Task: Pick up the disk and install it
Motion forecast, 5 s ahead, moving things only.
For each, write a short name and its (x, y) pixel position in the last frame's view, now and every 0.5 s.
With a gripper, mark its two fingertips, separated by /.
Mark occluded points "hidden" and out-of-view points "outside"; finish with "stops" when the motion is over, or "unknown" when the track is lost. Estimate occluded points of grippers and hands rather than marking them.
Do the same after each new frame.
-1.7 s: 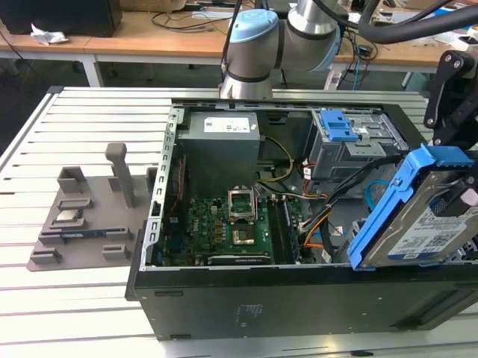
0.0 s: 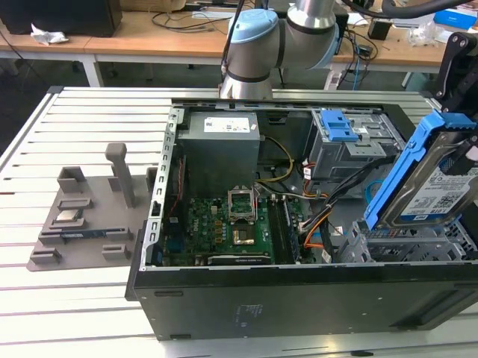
hard disk in blue caddy: (429, 173) (428, 175) (427, 177) (426, 179) (424, 182) (422, 184) (420, 188) (418, 191) (415, 196) (411, 203) (407, 209)
black robot gripper: (449, 170)/(441, 154) (447, 172)/(440, 156) (446, 173)/(439, 158) (444, 175)/(437, 160) (442, 176)/(436, 161) (439, 180)/(433, 165) (436, 183)/(430, 168) (432, 187)/(426, 172) (429, 191)/(423, 177) (424, 197)/(418, 183) (419, 203)/(413, 189)

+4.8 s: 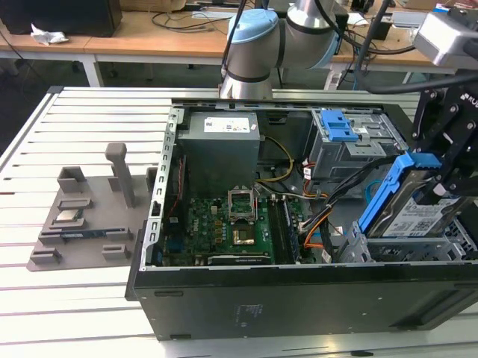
hard disk in blue caddy: (409, 207) (406, 211) (400, 226) (391, 249) stops
black robot gripper: (420, 201)/(415, 186) (417, 205)/(412, 191) (417, 207)/(408, 190) (418, 209)/(403, 186) (416, 205)/(405, 188) (413, 201)/(406, 190) (412, 198)/(409, 191) (416, 193)/(412, 187) (418, 191)/(414, 184) stops

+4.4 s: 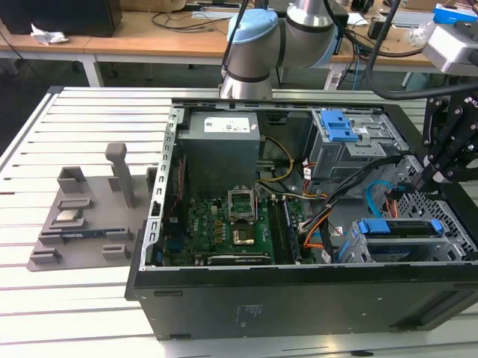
black robot gripper: (420, 189)/(416, 183) (417, 189)/(412, 183) (414, 189)/(409, 184) (410, 190)/(405, 184) (407, 190)/(402, 185) (405, 191)/(399, 185) (404, 193)/(397, 185) (403, 194)/(395, 184) stops

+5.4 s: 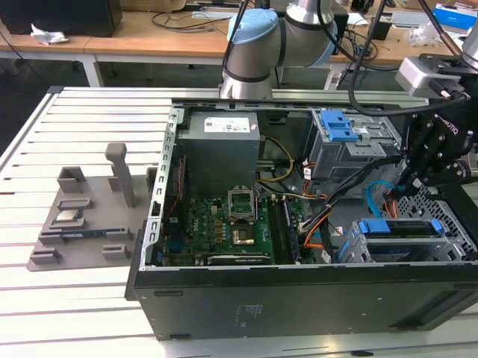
black power connector with red and orange wires: (393, 196) (393, 196) (393, 196) (393, 196) (393, 196) (394, 195) (399, 197) (406, 202) (417, 212) (423, 218) (428, 225)
black robot gripper: (400, 195)/(395, 189) (402, 195)/(397, 189) (404, 195)/(398, 189) (405, 195)/(399, 189) (405, 195)/(399, 188) (404, 193)/(398, 188) (408, 200)/(402, 194) (412, 207)/(407, 201) (418, 216)/(413, 210) (424, 223)/(419, 217) (429, 229)/(424, 224)

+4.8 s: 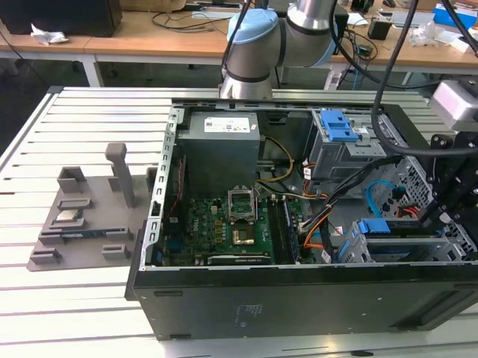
black power connector with red and orange wires: (426, 222) (431, 229) (435, 237) (436, 240) (434, 235) (429, 230) (423, 226) (418, 221) (415, 219) stops
black robot gripper: (427, 227)/(422, 221) (432, 234)/(426, 228) (435, 241)/(430, 235) (437, 244)/(432, 238) (434, 239)/(429, 233) (430, 234)/(424, 228) (424, 230)/(419, 224) (419, 225)/(414, 219) (416, 223)/(411, 217) stops

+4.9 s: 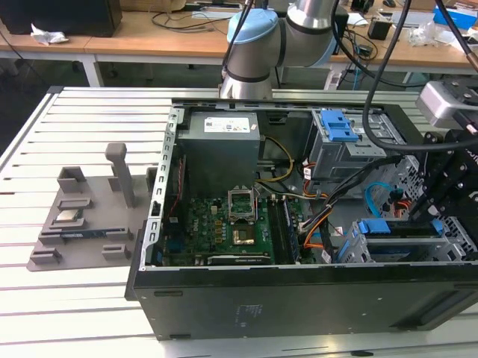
black robot gripper: (415, 222)/(410, 216) (416, 220)/(411, 214) (417, 221)/(412, 215) (417, 223)/(412, 217) (416, 225)/(411, 219) (416, 225)/(411, 219) (417, 218)/(410, 209) (418, 210)/(410, 199) (419, 203)/(409, 189) (420, 195)/(409, 179) (403, 198)/(395, 182)

